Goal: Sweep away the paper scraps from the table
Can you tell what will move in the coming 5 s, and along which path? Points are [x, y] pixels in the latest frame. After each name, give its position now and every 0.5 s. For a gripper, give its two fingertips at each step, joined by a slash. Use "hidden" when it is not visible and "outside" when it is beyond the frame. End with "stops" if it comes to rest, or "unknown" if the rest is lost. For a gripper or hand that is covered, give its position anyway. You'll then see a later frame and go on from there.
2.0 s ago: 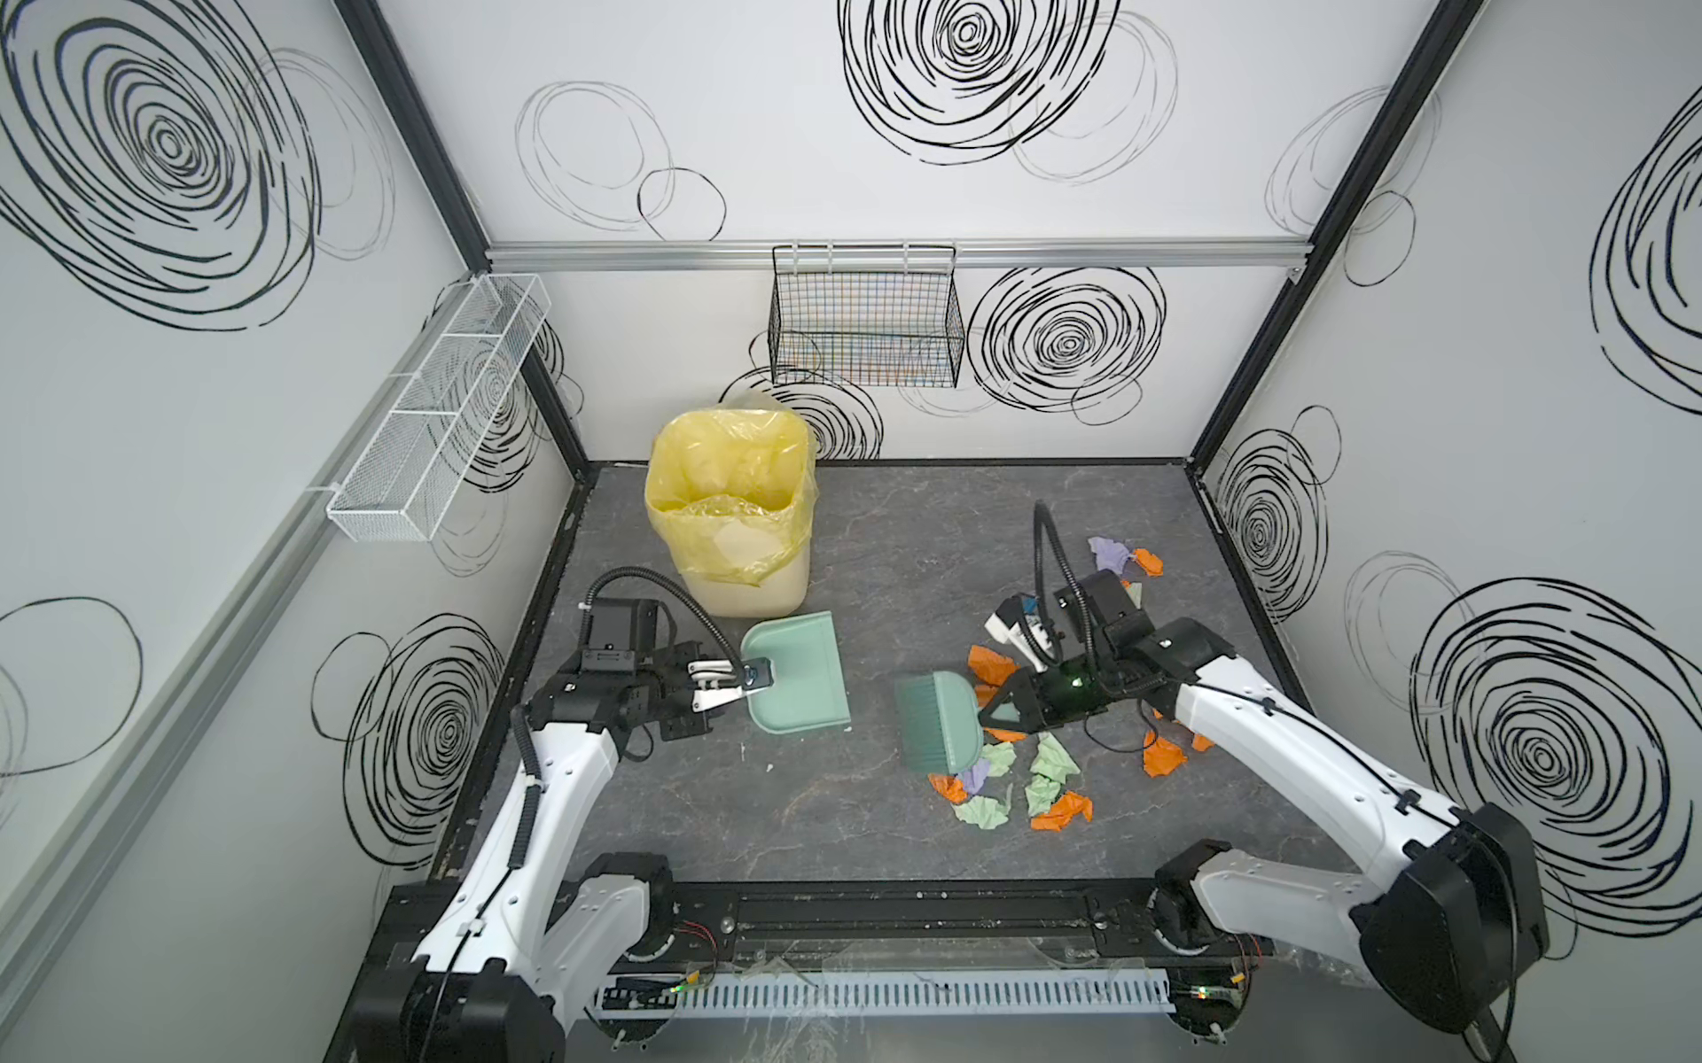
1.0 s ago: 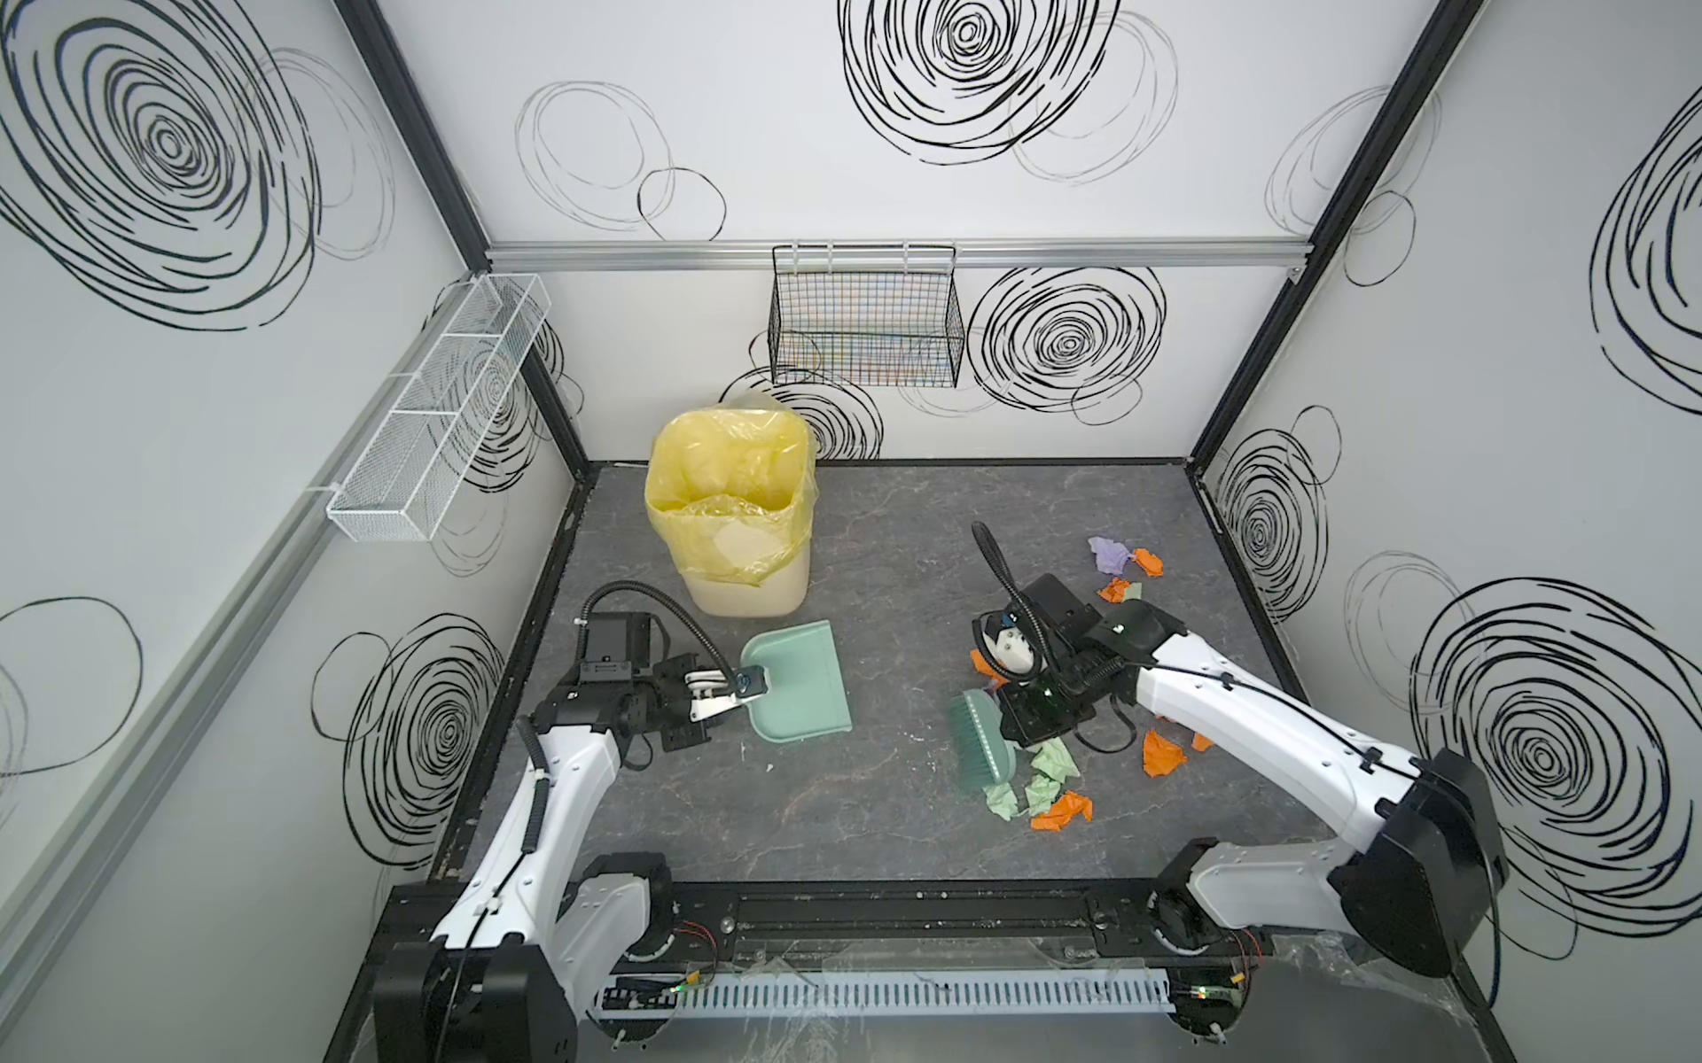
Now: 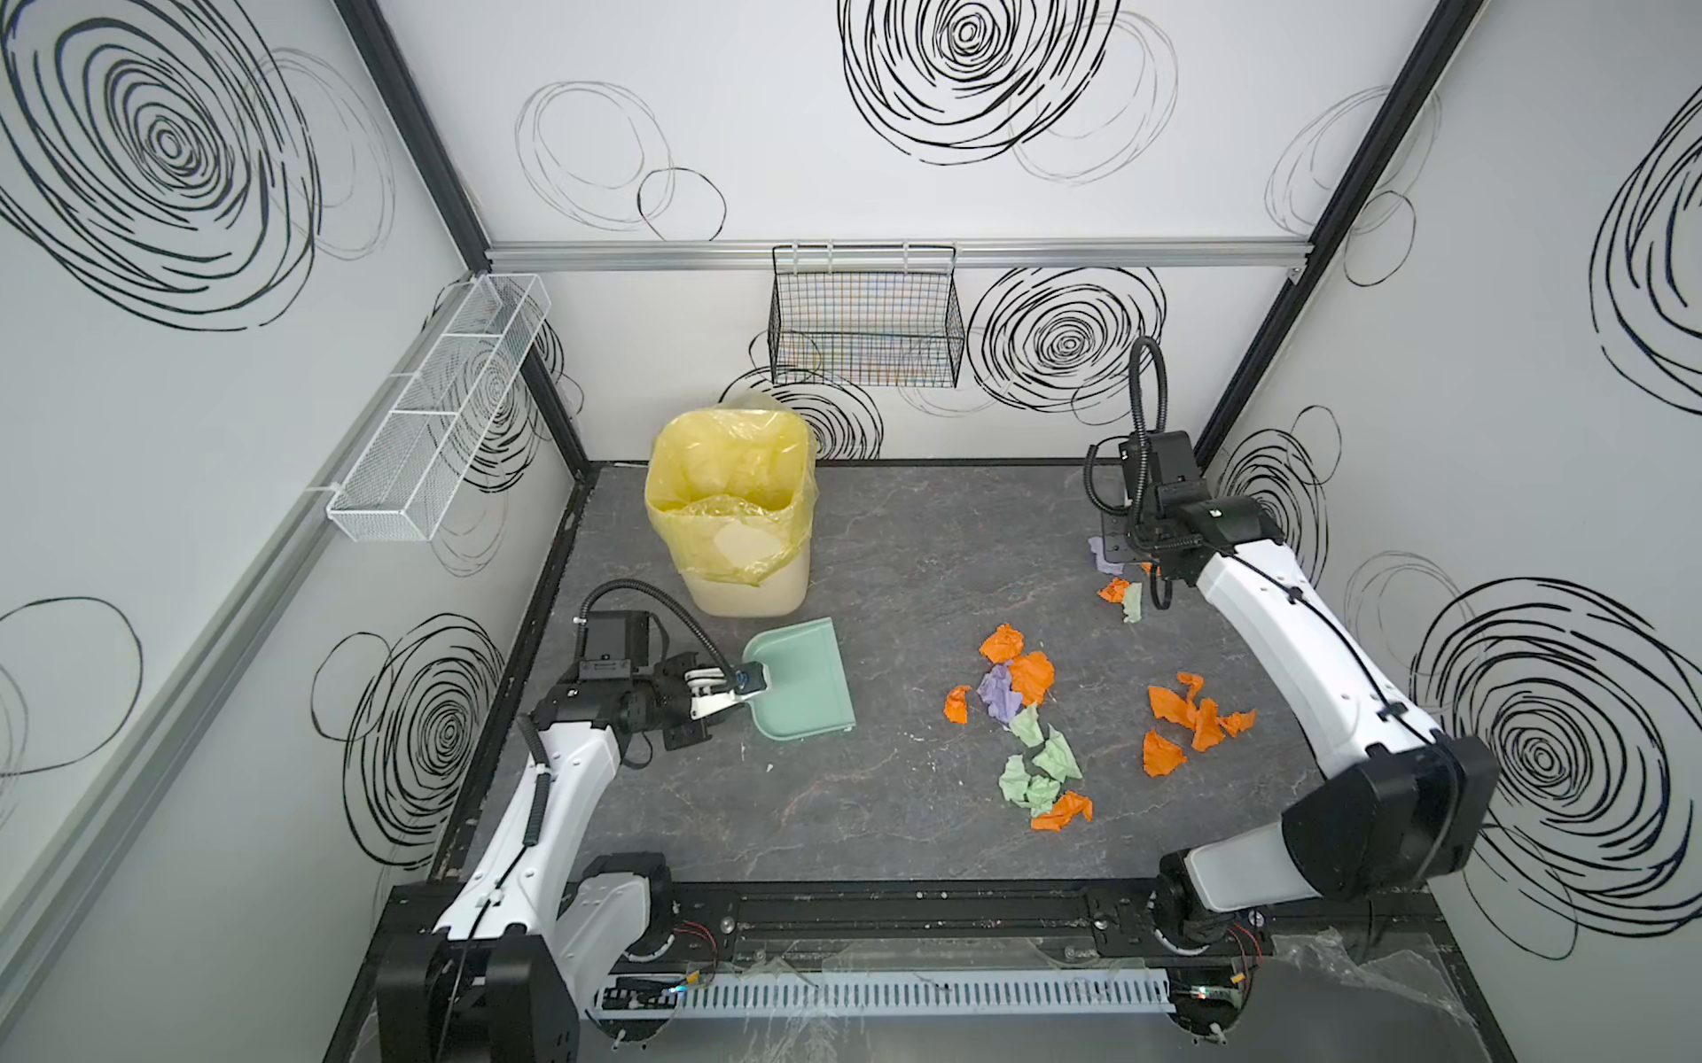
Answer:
green hand brush: [1136, 539] [1112, 555] [1048, 598] [987, 647] [965, 611] [957, 609] [941, 664] [1077, 642] [1183, 676] [1240, 712] [1219, 723]
purple paper scrap: [1109, 553] hidden hidden [979, 587] hidden hidden hidden [947, 638] stops
purple paper scrap: [1000, 694] [1000, 694] [1000, 694] [979, 713] stops
orange paper scrap: [1003, 643] [1003, 643] [1003, 643] hidden [968, 670] [968, 670] hidden [968, 672] stops
orange paper scrap: [1032, 678] [1032, 678] [1032, 678] [1020, 704] stops
orange paper scrap: [1146, 561] hidden hidden hidden [1003, 662] [1000, 659] hidden [1000, 659] stops
orange paper scrap: [1114, 590] [1114, 590] hidden hidden [1011, 683] stops
green paper scrap: [1026, 725] [1026, 725] [1026, 725] [1008, 746] stops
green paper scrap: [1133, 601] [1133, 601] [1096, 617] hidden [1032, 680] stops
right gripper: [1128, 537]/[1141, 542] [1098, 553]/[1112, 558] [1032, 595]/[1045, 598] [971, 647]/[984, 647] [952, 611]/[965, 614] [944, 609]/[957, 611] [928, 664]/[941, 664] [1063, 640]/[1077, 642] [1165, 667]/[1178, 667] [1222, 697]/[1235, 695] [1204, 706]/[1217, 703]

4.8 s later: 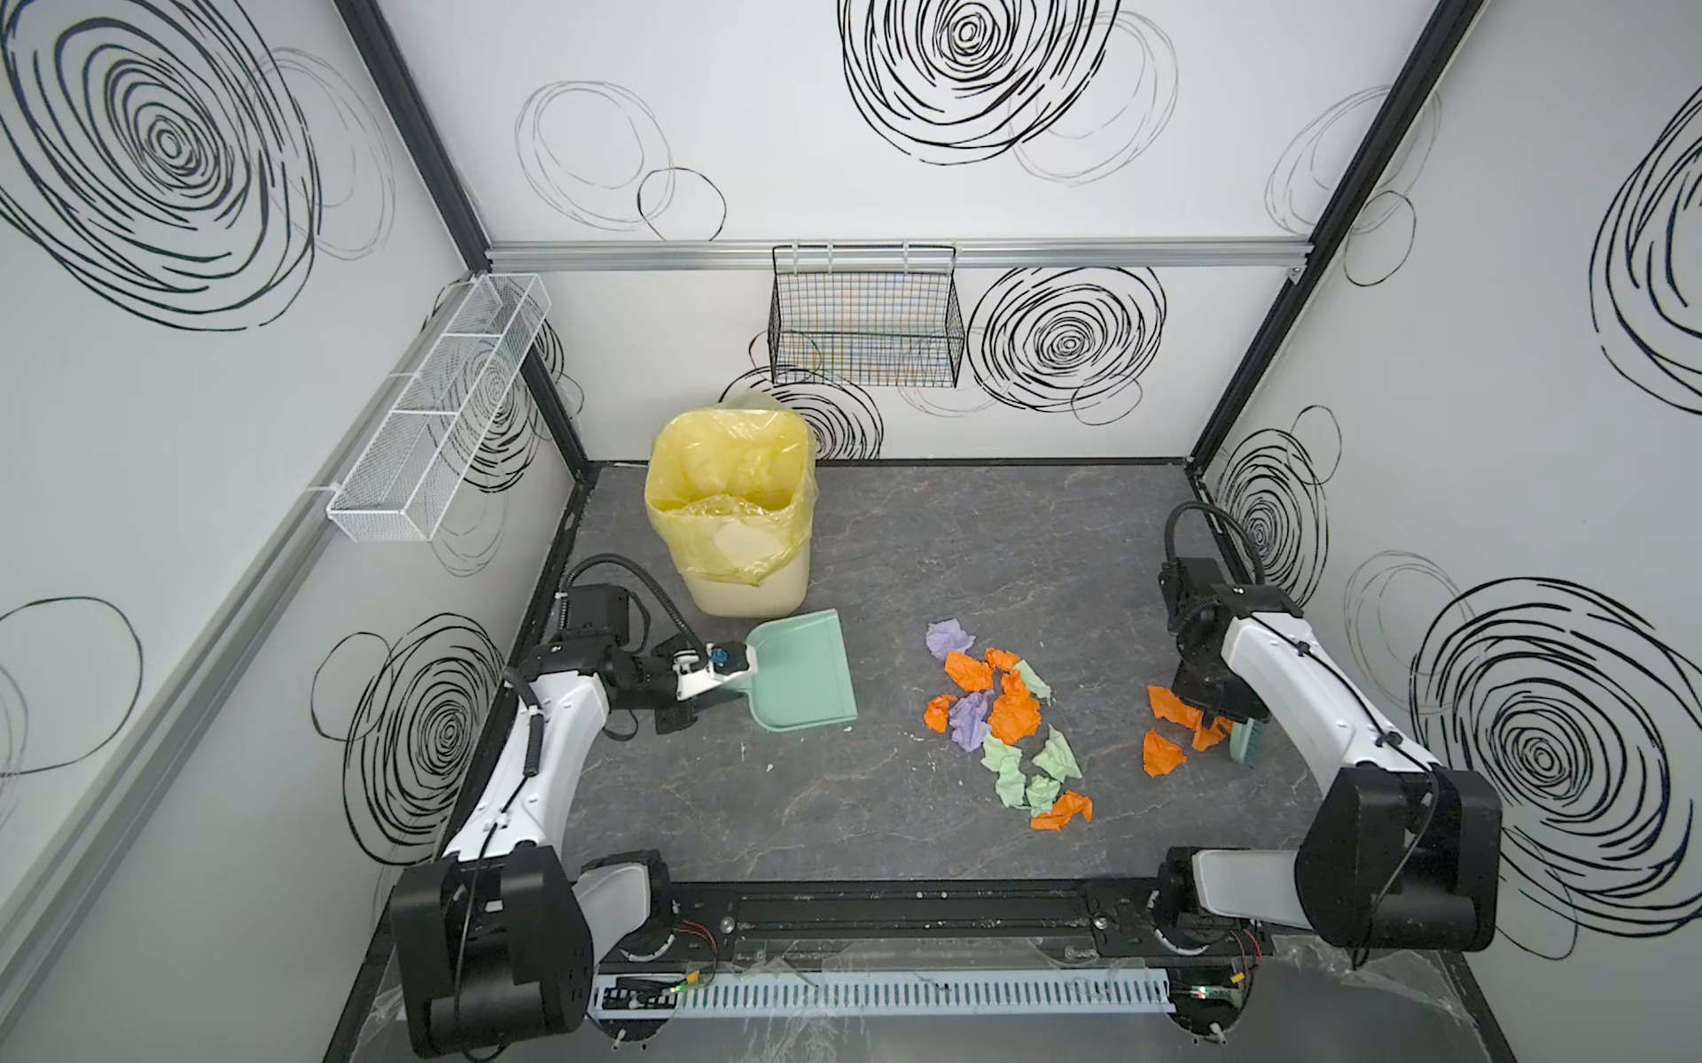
green dustpan: [790, 670] [783, 672] [782, 672] [786, 679] [777, 699] [793, 695] [816, 683] [826, 684] stops
green hand brush: [1237, 723] [1192, 723] [1117, 708] [1024, 691] [1052, 673] [1024, 660] [973, 648] [940, 651] [906, 655] stops
purple paper scrap: [971, 720] [971, 720] [971, 720] [928, 746] [918, 752] [918, 753] [918, 755] [905, 774] [893, 794] [886, 805] [886, 805]
orange paper scrap: [939, 715] [939, 715] [939, 715] [890, 717] [878, 718] [882, 716] [888, 715] [874, 715] [860, 715] [848, 716] [839, 718]
orange paper scrap: [968, 672] [968, 672] [966, 672] [906, 655] [891, 651] [891, 651] [891, 651] [878, 652] [864, 653] [846, 652] [830, 661]
orange paper scrap: [1016, 715] [1016, 715] [1010, 717] [955, 724] [941, 725] [943, 727] [944, 728] [942, 739] [940, 751] stops
orange paper scrap: [1162, 755] [1149, 748] [1093, 743] [1003, 741] [984, 741] stops
orange paper scrap: [1170, 704] hidden hidden [949, 678] [952, 678] [952, 678] [952, 678] [923, 705] [895, 733] [877, 750] [874, 752]
orange paper scrap: [1207, 731] hidden hidden [965, 691] [974, 685] [975, 687] [973, 691] [948, 700] [922, 709] [907, 715] [906, 715]
orange paper scrap: [1000, 659] [1000, 659] hidden [931, 662] [931, 662] [931, 662] [931, 662] [906, 675] [882, 688] [863, 697] [855, 702]
orange paper scrap: [1011, 683] [1011, 683] [1002, 685] [934, 686] [918, 686] [918, 686] [918, 686] [901, 700] [885, 714] [874, 724] [870, 727]
green paper scrap: [1053, 757] [1053, 757] [1053, 757] [1015, 772] stops
green paper scrap: [1000, 755] [1000, 755] [998, 757] [970, 781] stops
green paper scrap: [1032, 680] [1032, 680] hidden [923, 670] [921, 668] [920, 667] [920, 667] [900, 681] [879, 696] [866, 704] [864, 704]
left gripper: [729, 672]/[731, 688] [722, 675]/[725, 691] [721, 675]/[723, 691] [725, 679]/[728, 695] [722, 697]/[724, 713] [743, 693]/[746, 709] [771, 683]/[774, 699] [781, 684]/[784, 700] stops
right gripper: [1223, 707]/[1237, 704] [1175, 705]/[1188, 702] [1092, 696]/[1106, 691] [1015, 677]/[1028, 678] [1045, 660]/[1058, 662] [1013, 646]/[1027, 647] [960, 632]/[973, 632] [929, 635]/[943, 636] [899, 637]/[912, 639] [879, 634]/[890, 640] [898, 636]/[905, 650]

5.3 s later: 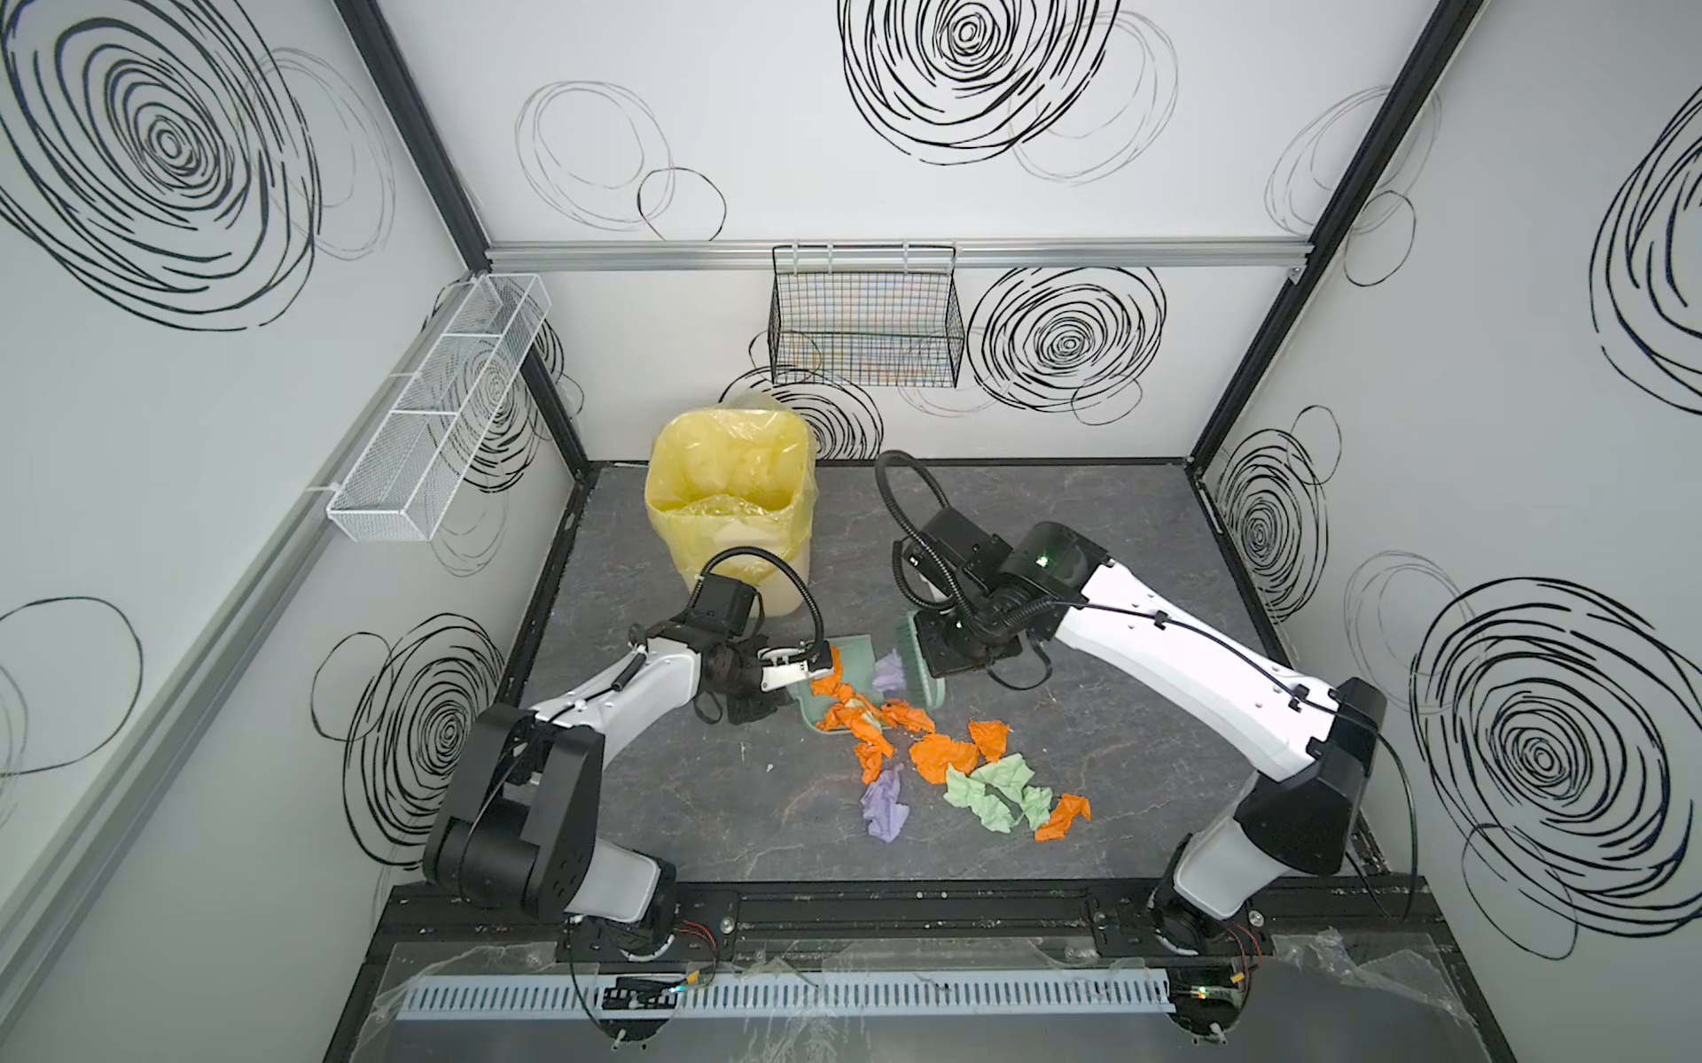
green dustpan: [827, 683] [808, 696] [791, 723] [803, 771] [830, 773] [851, 760] [863, 748] [870, 734] [876, 720] stops
green hand brush: [923, 659] [975, 679] [1025, 691] [1053, 731] [1008, 736] [956, 716] [920, 705] [919, 691] [933, 680] [999, 688] [1038, 734]
purple paper scrap: [888, 675] [911, 684] [915, 686] [915, 686] [915, 686] [894, 681] [856, 668] [849, 661] stops
purple paper scrap: [886, 805] [886, 805] [890, 810] [902, 824] [912, 837] stops
orange paper scrap: [832, 718] [813, 730] [795, 757] [795, 803] [819, 808] [840, 791] [853, 777] [861, 763] stops
orange paper scrap: [830, 680] [809, 691] [793, 714] [803, 757] [830, 763] [838, 761] [850, 750] [858, 737] stops
orange paper scrap: [939, 757] [939, 757] [939, 757] [941, 757] [936, 757] [915, 744] [895, 737] [891, 729] [890, 718] stops
orange paper scrap: [989, 739] [989, 739] [989, 739] [989, 739] [976, 749] [936, 736] [904, 729] [893, 707] [894, 690] [927, 698] [923, 707]
orange paper scrap: [904, 715] [900, 723] [900, 729] [902, 731] [902, 731] [889, 721] [886, 723] [883, 688] [875, 653] [856, 627] [856, 627]
orange paper scrap: [854, 707] [849, 711] [845, 718] [851, 741] [888, 781] [895, 779] [899, 779] [907, 774] [915, 767] [913, 757] [904, 768]
orange paper scrap: [867, 728] [860, 733] [864, 745] [886, 773] [915, 784] [908, 771] [909, 766] [925, 760] [941, 756] stops
green paper scrap: [1005, 776] [1005, 776] [1005, 776] [1005, 776] [992, 776] [956, 772] [932, 768] [945, 765] [960, 764] stops
green paper scrap: [963, 789] [963, 789] [963, 789] [963, 789] [955, 800] [945, 817] stops
left gripper: [784, 683]/[787, 699] [762, 694]/[763, 710] [743, 718]/[743, 734] [753, 760]/[753, 776] [779, 763]/[779, 779] [801, 750]/[801, 766] [815, 737]/[815, 753] [824, 725]/[824, 741] stops
right gripper: [928, 648]/[933, 664] [979, 668]/[983, 684] [1027, 681]/[1033, 694] [1045, 715]/[1058, 720] [997, 718]/[1011, 720] [946, 700]/[960, 703] [912, 689]/[925, 692] [911, 677]/[924, 681] [926, 667]/[939, 673] [994, 677]/[1004, 688] [1032, 720]/[1043, 730]

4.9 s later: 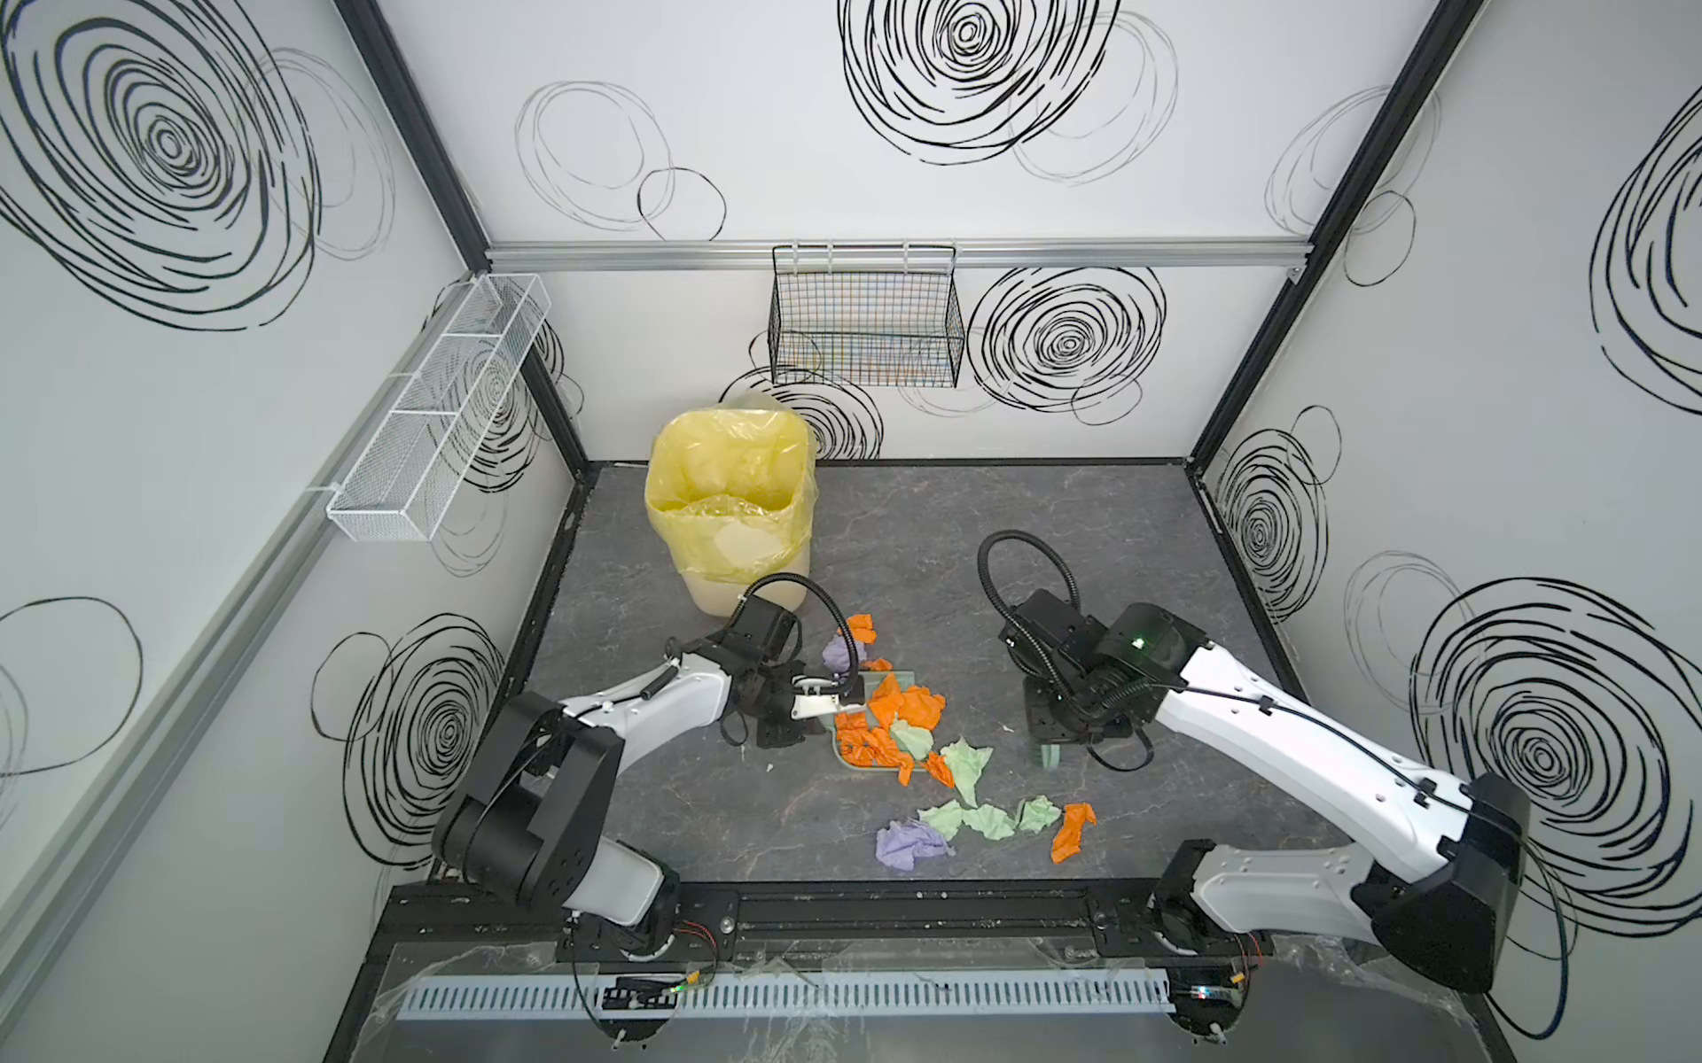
green dustpan: [867, 720] [867, 720] [870, 721] [870, 722] [879, 714] [889, 691] [891, 654] [867, 587] [814, 510] [744, 450] [705, 429]
green hand brush: [1048, 731] [997, 747] [955, 723] [928, 696] [961, 654] [1047, 642] [1072, 654] [1061, 656] stops
orange paper scrap: [859, 752] [859, 752] [860, 753] [862, 754] [871, 746] [879, 723] [878, 688] [846, 622] [792, 542] [730, 483] [692, 457]
orange paper scrap: [854, 728] [854, 728] [854, 728] [854, 728] [863, 719] [871, 698] [870, 662] [840, 593] [784, 516] [720, 458] [687, 431]
orange paper scrap: [894, 707] [894, 707] [891, 702] [886, 691] [899, 684] [908, 662] [910, 625] [886, 555] [830, 481] [761, 423] [734, 404]
orange paper scrap: [923, 707] [923, 707] [916, 701] [900, 688] [919, 686] [933, 662] [939, 625] [920, 558] [867, 484] [792, 427] [757, 413]
orange paper scrap: [880, 744] [880, 744] [880, 746] [881, 749] [889, 740] [899, 720] [899, 683] [872, 617] [819, 539] [755, 478] [719, 454]
orange paper scrap: [904, 768] [904, 768] [905, 771] [908, 770] [918, 762] [927, 739] [928, 704] [904, 638] [851, 553] [789, 487] [754, 474]
green paper scrap: [965, 768] [960, 765] [927, 743] [900, 728] [917, 721] [933, 697] [936, 656] [910, 593] [854, 516] [786, 455] [749, 444]
green paper scrap: [989, 821] [981, 826] [968, 811] [963, 800] stops
green paper scrap: [912, 739] [912, 739] [902, 732] [884, 717] [894, 711] [903, 688] [904, 651] [875, 587] [816, 510] [753, 452] [723, 436]
left gripper: [819, 715]/[819, 731] [819, 715]/[819, 731] [820, 715]/[820, 731] [822, 714]/[822, 730] [831, 708]/[831, 724] [837, 688]/[837, 704] [832, 651]/[832, 667] [800, 585]/[803, 601] [750, 516]/[755, 531] [689, 460]/[696, 475] [656, 435]/[661, 449]
right gripper: [1042, 718]/[1053, 728] [989, 731]/[1003, 736] [951, 707]/[962, 715] [926, 681]/[933, 694] [972, 647]/[973, 663] [1060, 638]/[1058, 654] [1085, 648]/[1082, 664] [1074, 651]/[1072, 667] stops

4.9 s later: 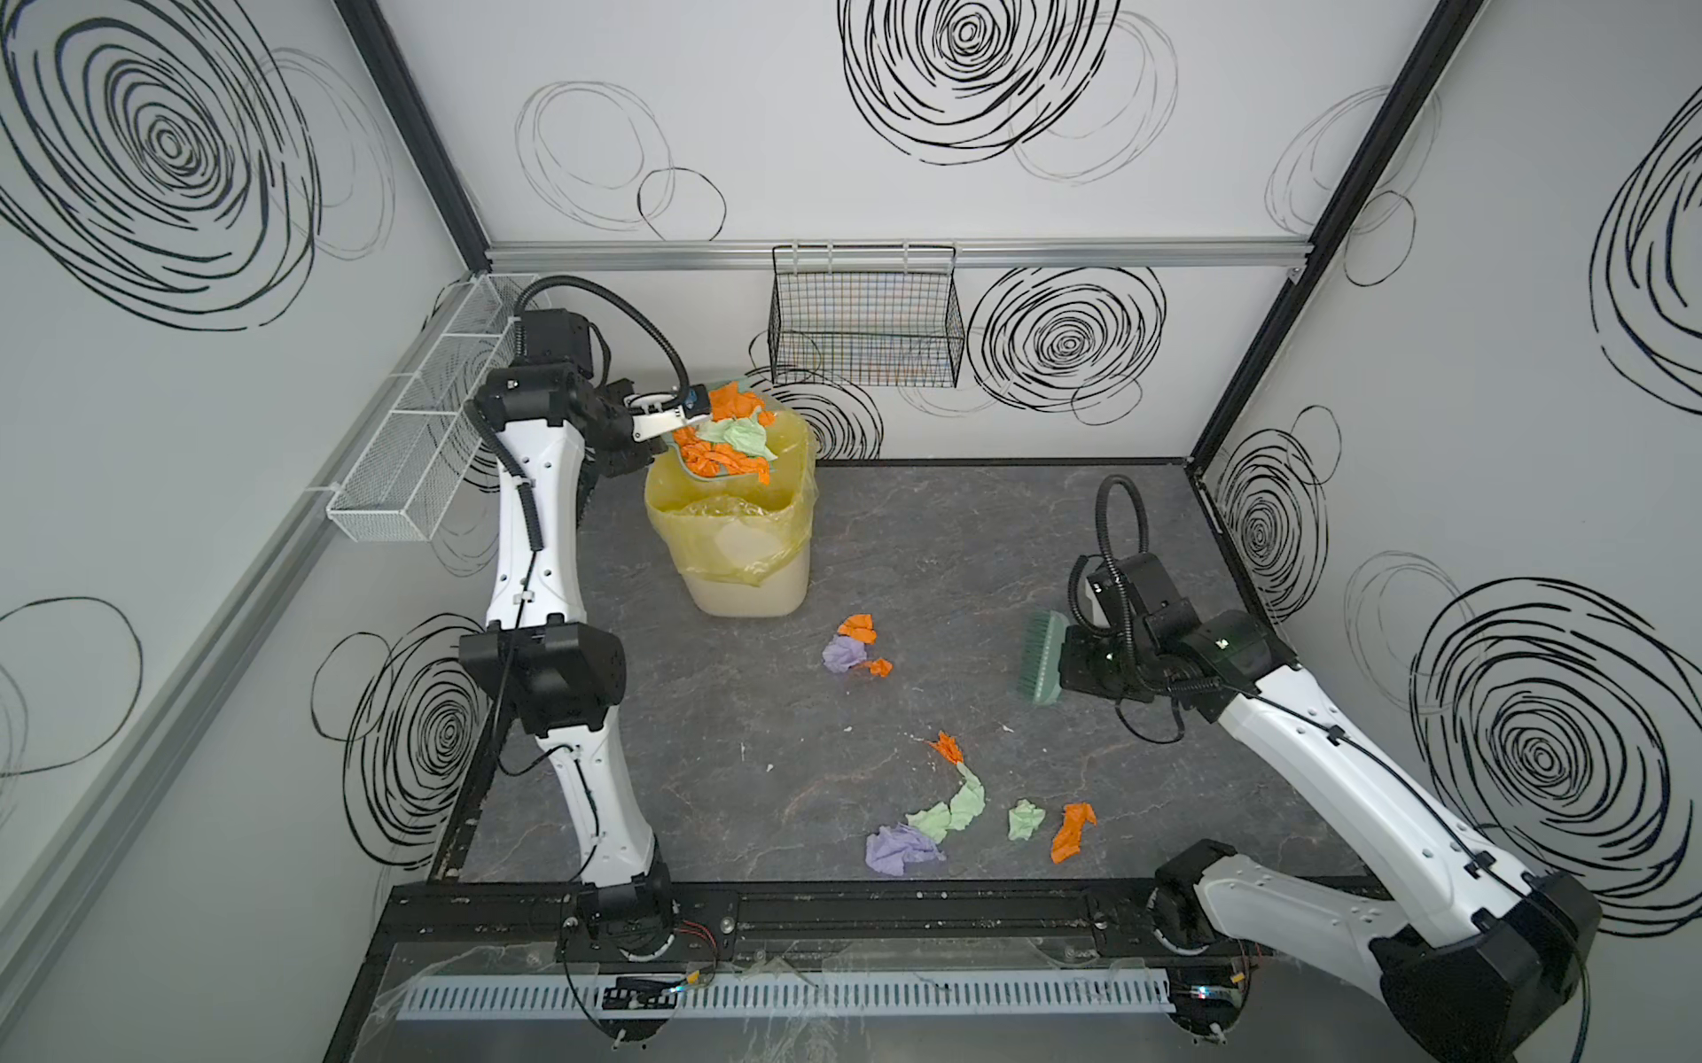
green dustpan: [707, 433] [694, 412] [676, 423] [660, 396] [726, 579] [726, 585] [729, 590] [732, 601] stops
green hand brush: [1050, 659] [1048, 659] [1042, 656] [981, 646] [880, 755] [912, 805] [941, 768] [961, 700] [1021, 654] [1088, 688] [1114, 742]
purple paper scrap: [902, 848] [902, 848] [902, 848] [902, 848] [902, 848] [902, 848] [918, 816] [926, 745] [927, 725] stops
orange paper scrap: [686, 441] [691, 391] hidden hidden hidden hidden hidden hidden hidden hidden hidden
orange paper scrap: [731, 404] [745, 404] [763, 497] hidden hidden hidden hidden hidden hidden hidden hidden
orange paper scrap: [947, 749] [947, 749] [947, 749] [947, 749] [947, 749] hidden hidden hidden [973, 696] stops
green paper scrap: [965, 797] [965, 797] [965, 797] [965, 797] [965, 797] [965, 800] [987, 784] [1003, 768] stops
green paper scrap: [931, 821] [931, 821] [931, 821] [931, 821] [931, 821] hidden hidden [974, 753] [975, 731] stops
left gripper: [657, 438]/[662, 452] [652, 420]/[654, 436] [630, 446]/[633, 462] [606, 431]/[609, 446] [662, 593]/[665, 609] [662, 595]/[665, 611] [665, 601]/[668, 617] [668, 612]/[670, 627] stops
right gripper: [1064, 654]/[1061, 670] [1061, 654]/[1058, 670] [1056, 654]/[1053, 670] [1000, 640]/[1000, 656] [910, 736]/[915, 752] [933, 779]/[944, 792] [960, 744]/[971, 755] [975, 681]/[984, 695] [1036, 646]/[1039, 662] [1101, 685]/[1099, 701] [1124, 736]/[1122, 752]

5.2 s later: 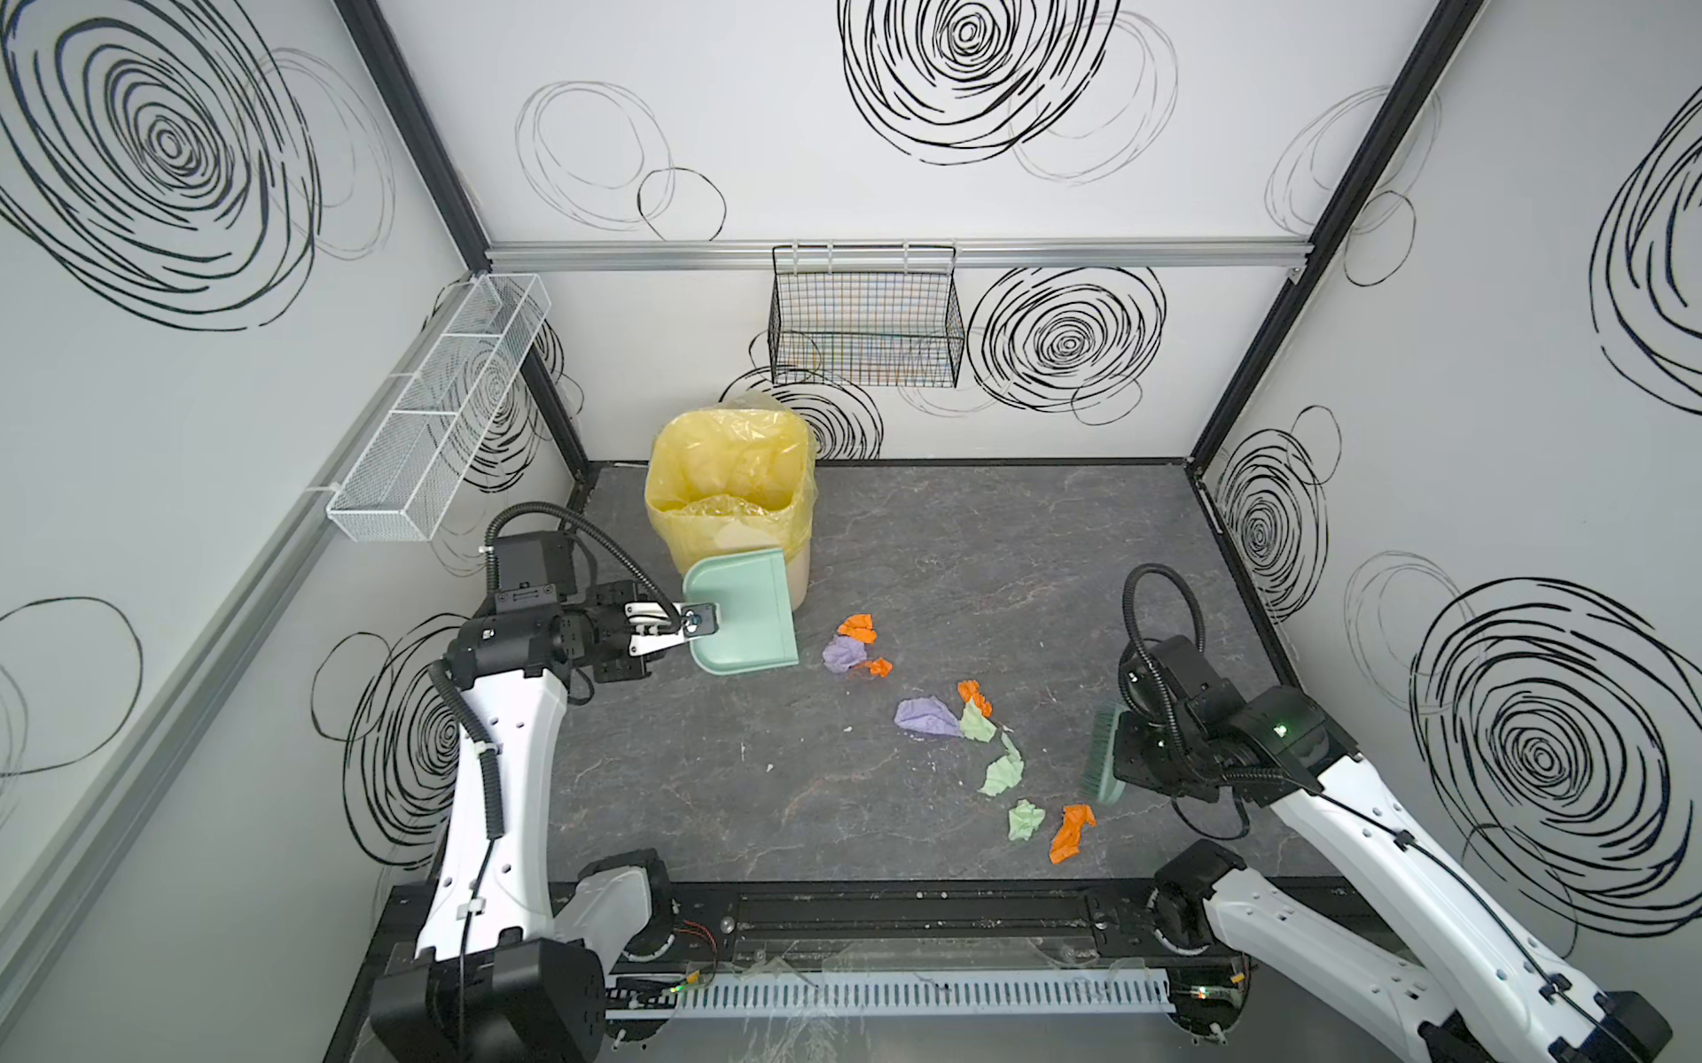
green hand brush: [1112, 755] [1099, 741] [1086, 728] [1050, 801] [1059, 827] [1074, 816] [1074, 814] [1074, 811] [1067, 795] [1037, 726] [1034, 654]
orange paper scrap: [973, 696] [973, 696] [973, 696] [973, 696] [973, 696] [973, 696] [973, 696] [973, 696] [972, 693] [963, 673] [952, 654]
green paper scrap: [1024, 821] [1024, 821] [1024, 821] [1024, 821] hidden [1024, 819] [1023, 811] [1020, 797] [1012, 777] [983, 730] [981, 707]
green paper scrap: [1003, 768] [1003, 768] [1003, 768] [1003, 768] [1003, 768] [1003, 768] [1002, 767] [1001, 766] [994, 756] [966, 712] [960, 691]
green paper scrap: [976, 723] [976, 723] [976, 723] [976, 723] [976, 723] [976, 723] [976, 723] [976, 723] [974, 718] [963, 691] [952, 672]
right gripper: [1122, 747]/[1120, 763] [1112, 736]/[1110, 752] [1107, 725]/[1104, 741] [1078, 796]/[1078, 812] [1089, 823]/[1087, 839] [1109, 819]/[1104, 834] [1108, 816]/[1102, 832] [1105, 811]/[1098, 827] [1095, 797]/[1087, 812] [1059, 735]/[1051, 748] [1061, 664]/[1053, 680]

